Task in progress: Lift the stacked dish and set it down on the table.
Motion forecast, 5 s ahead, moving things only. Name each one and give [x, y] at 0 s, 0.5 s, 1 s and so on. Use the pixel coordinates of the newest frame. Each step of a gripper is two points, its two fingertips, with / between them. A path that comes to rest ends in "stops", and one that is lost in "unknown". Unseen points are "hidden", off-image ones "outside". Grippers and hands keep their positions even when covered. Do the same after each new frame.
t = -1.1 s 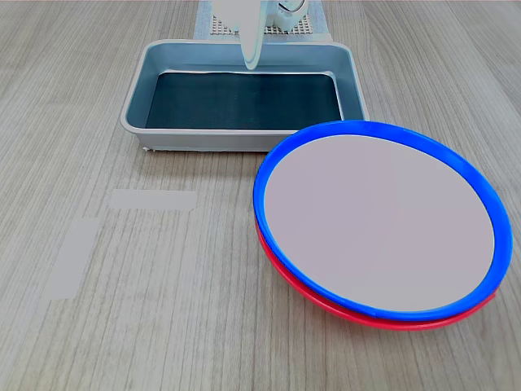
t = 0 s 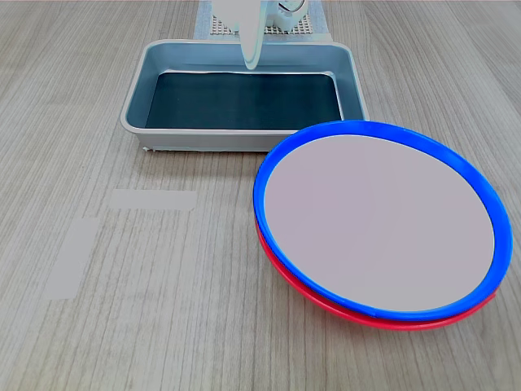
white dish with blue rim: [383, 220] [383, 220] [383, 220] [383, 220] [383, 220] [384, 220] [392, 217] [403, 222] [418, 206] [347, 166] [130, 136]
white robot gripper: [252, 68]/[249, 62] [252, 68]/[249, 62] [273, 39]/[271, 32] [287, 69]/[305, 67] [304, 100]/[341, 105] [332, 137]/[377, 150] [342, 157]/[386, 173] [348, 172]/[378, 182] [349, 154]/[361, 154] [296, 111]/[302, 111] [169, 86]/[162, 84]

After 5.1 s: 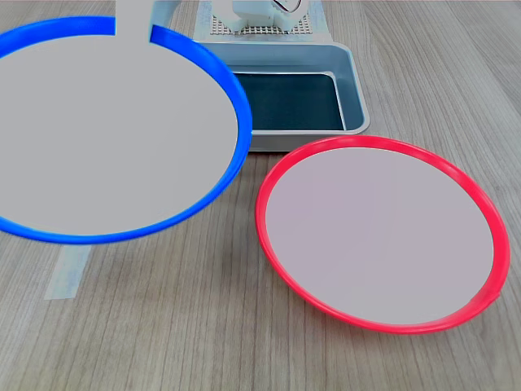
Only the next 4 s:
white dish with blue rim: [87, 130] [96, 201] [113, 231] [124, 233] [125, 229] stops
white robot gripper: [144, 81]/[134, 78] [133, 145]/[124, 149] [144, 170]/[137, 174] [156, 175]/[151, 180] [168, 155]/[164, 158] [199, 62]/[195, 59] [255, 33]/[254, 27] [256, 68]/[254, 61] [253, 69]/[252, 63]

